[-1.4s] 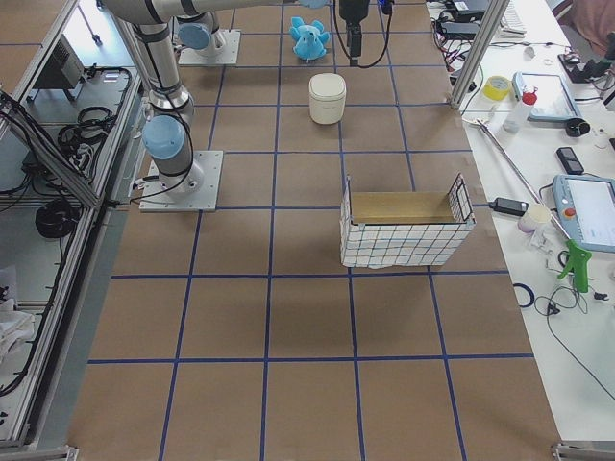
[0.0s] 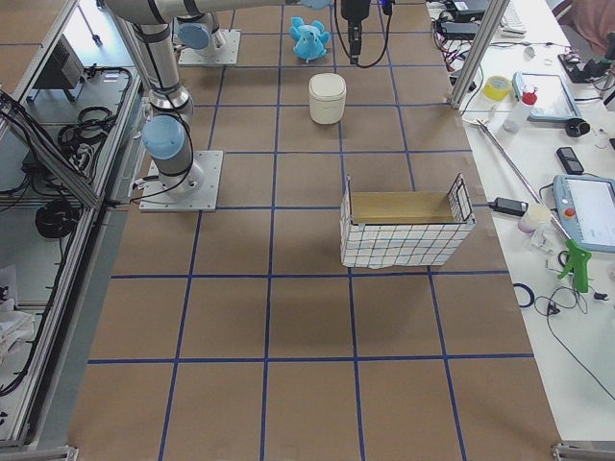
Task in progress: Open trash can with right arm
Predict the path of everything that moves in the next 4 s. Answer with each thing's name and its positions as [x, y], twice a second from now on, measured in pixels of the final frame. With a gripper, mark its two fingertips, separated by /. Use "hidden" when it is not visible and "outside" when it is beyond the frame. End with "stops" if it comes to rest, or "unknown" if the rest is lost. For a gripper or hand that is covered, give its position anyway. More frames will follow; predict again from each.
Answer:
cream trash can lid: [327, 84] [327, 84] [327, 84] [327, 84] [327, 84] [327, 80] [327, 69] stops
black robot gripper: [354, 63]/[354, 62] [347, 67]/[347, 66] [341, 72]/[341, 71] [336, 79]/[336, 79] [332, 87]/[332, 86] [329, 89]/[329, 88] [332, 72]/[332, 71] [345, 68]/[345, 67] [353, 66]/[353, 65]

